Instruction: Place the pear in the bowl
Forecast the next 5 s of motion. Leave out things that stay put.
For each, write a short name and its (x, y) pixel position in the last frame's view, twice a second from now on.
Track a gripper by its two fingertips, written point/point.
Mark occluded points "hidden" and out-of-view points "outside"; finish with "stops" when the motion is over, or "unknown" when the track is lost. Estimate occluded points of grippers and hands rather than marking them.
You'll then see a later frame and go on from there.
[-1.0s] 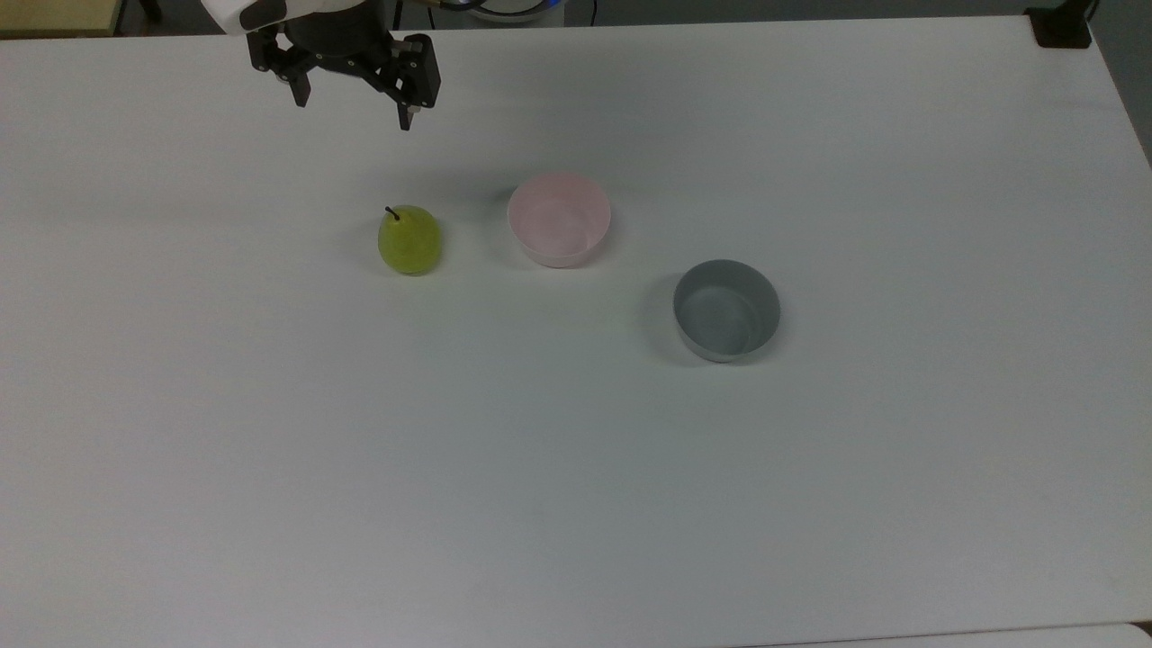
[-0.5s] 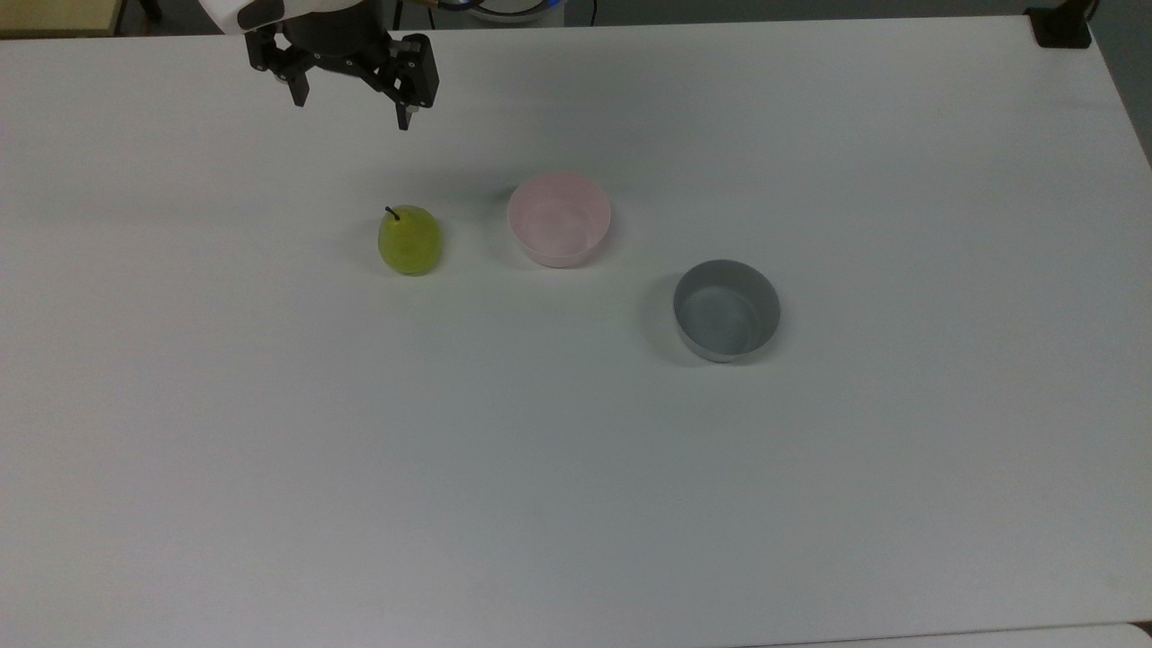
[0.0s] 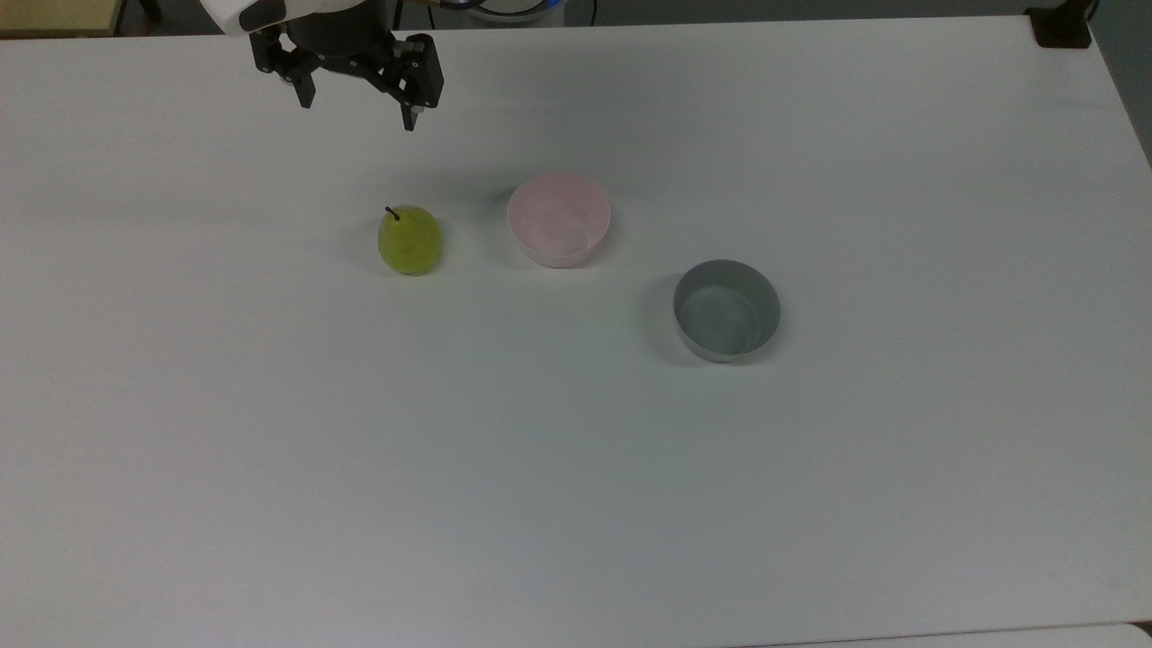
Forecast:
green pear: (410, 239) (410, 239) (410, 239) (410, 239) (410, 239) (410, 239) (410, 239) (380, 208) (374, 170) (438, 165) (531, 171)
gripper: (314, 102)/(406, 121) (290, 98)/(382, 116) (302, 135)/(391, 148) (331, 183)/(413, 188) (362, 215)/(439, 215) (373, 230)/(446, 229) (381, 232)/(433, 231) (352, 200)/(408, 200) (318, 151)/(381, 154) (437, 148)/(497, 143) (520, 157)/(576, 148)

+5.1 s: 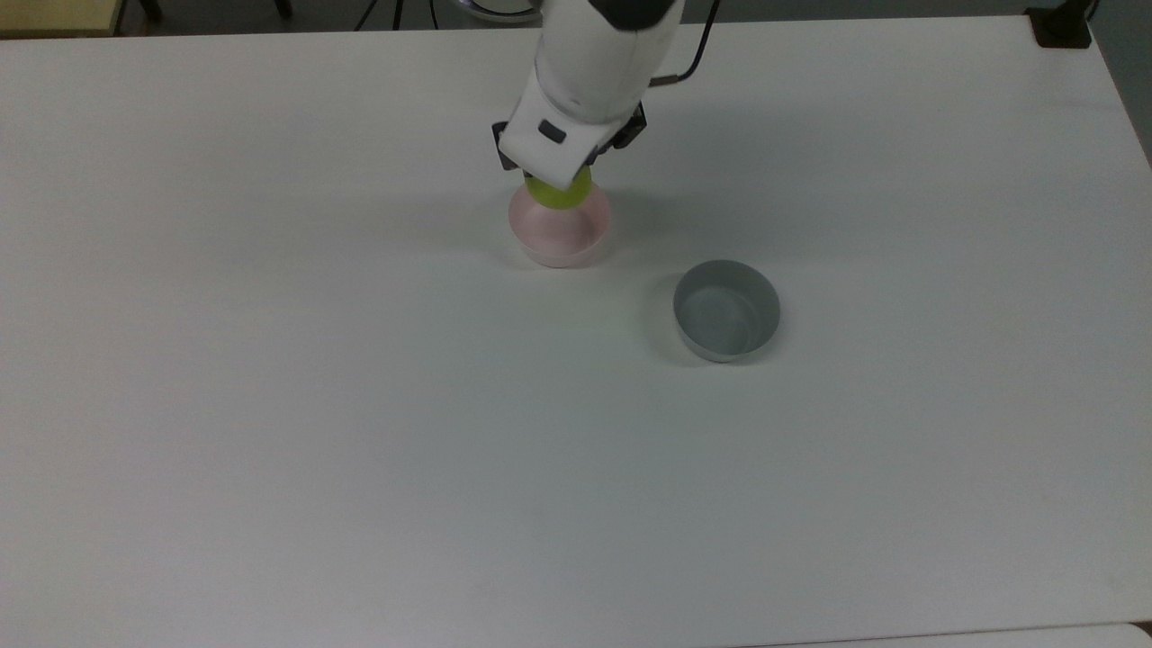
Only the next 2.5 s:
green pear: (558, 173) hidden hidden hidden (567, 216) (567, 216)
gripper: (530, 167)/(583, 157) (539, 190)/(589, 179) (540, 212)/(590, 201) (530, 214)/(602, 201) (501, 178)/(585, 170) (382, 106)/(476, 115)

